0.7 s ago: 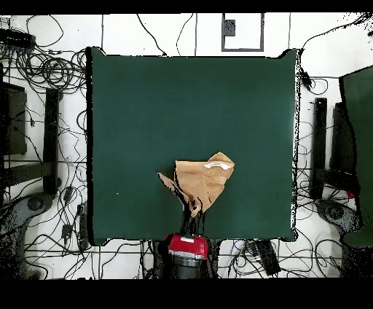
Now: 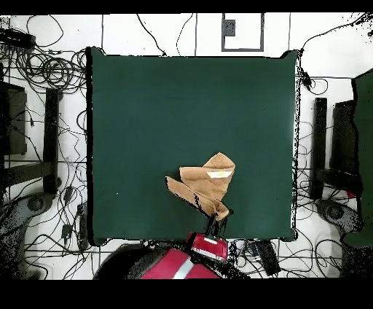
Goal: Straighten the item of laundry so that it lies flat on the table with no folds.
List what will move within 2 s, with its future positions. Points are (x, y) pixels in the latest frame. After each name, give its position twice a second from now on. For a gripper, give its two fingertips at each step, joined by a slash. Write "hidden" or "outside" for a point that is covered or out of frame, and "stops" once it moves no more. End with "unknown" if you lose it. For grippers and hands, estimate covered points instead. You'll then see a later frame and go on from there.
robot gripper: (214, 213)/(222, 215) (211, 219)/(219, 221) (209, 206)/(217, 207) (220, 198)/(227, 199) (224, 196)/(231, 197)

